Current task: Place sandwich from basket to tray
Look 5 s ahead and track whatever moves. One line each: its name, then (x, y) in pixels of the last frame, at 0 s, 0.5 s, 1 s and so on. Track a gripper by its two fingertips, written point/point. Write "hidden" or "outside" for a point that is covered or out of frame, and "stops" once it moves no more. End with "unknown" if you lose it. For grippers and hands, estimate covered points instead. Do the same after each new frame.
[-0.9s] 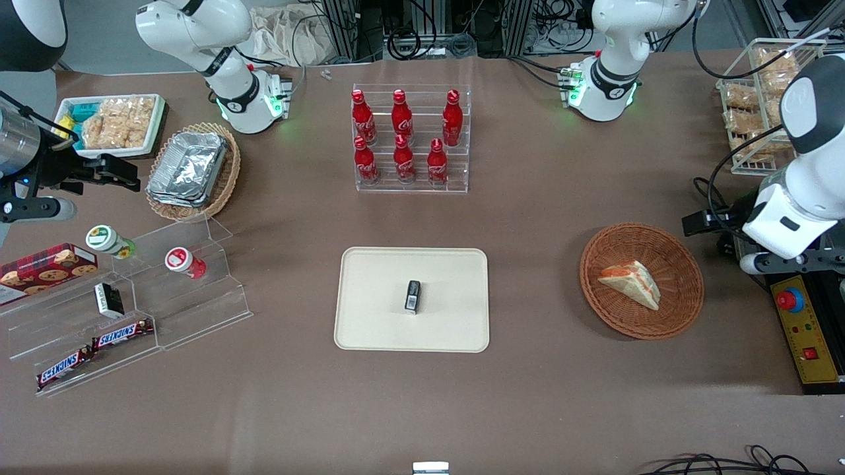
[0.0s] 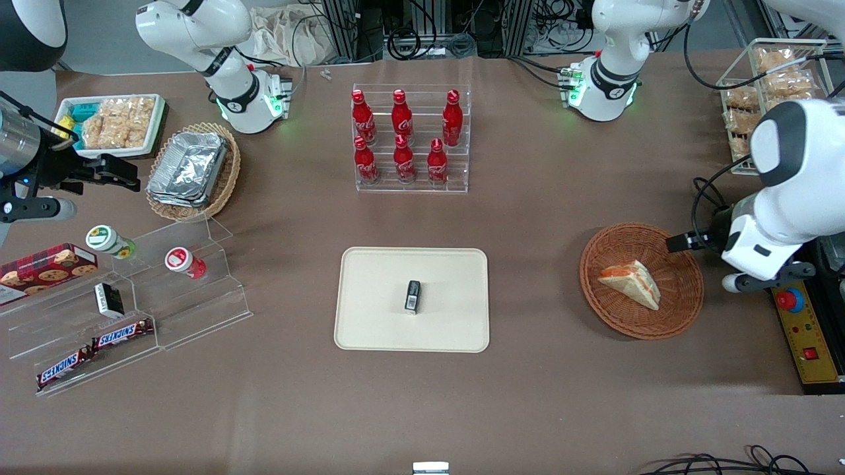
wrapped triangular sandwich: (632, 282) (632, 282) (632, 282) (632, 282) (632, 282) (637, 280) (633, 262) (605, 249) (559, 256) (505, 280) (468, 287)
gripper: (672, 254)/(715, 244) (654, 275)/(681, 250) (650, 292)/(661, 259) (643, 296)/(651, 264) (638, 289)/(644, 266) (642, 282)/(644, 273) (647, 260)/(650, 253) (611, 246)/(616, 241) (563, 248)/(570, 245) (500, 270)/(507, 268) (467, 279)/(474, 279)

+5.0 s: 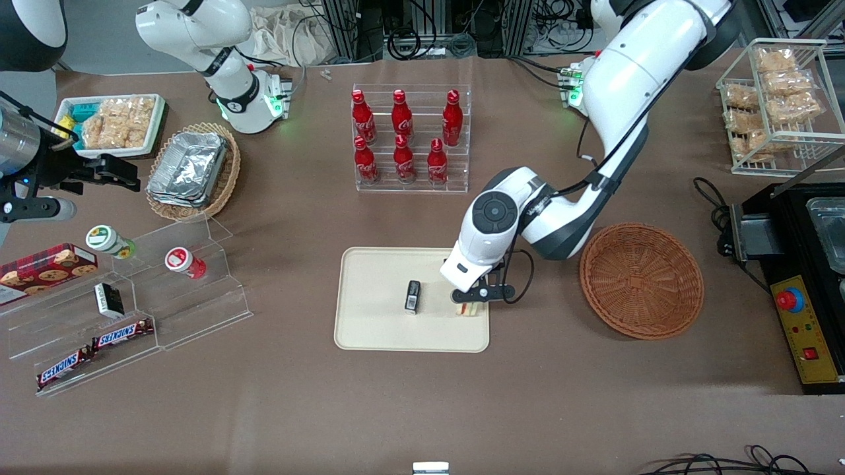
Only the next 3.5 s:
gripper: (467, 280)/(473, 279) (467, 283)/(473, 283) (462, 286)/(481, 284) (468, 288)/(505, 282) (527, 267)/(570, 259) (604, 247)/(653, 243) (649, 228)/(702, 222) (656, 229)/(709, 222)

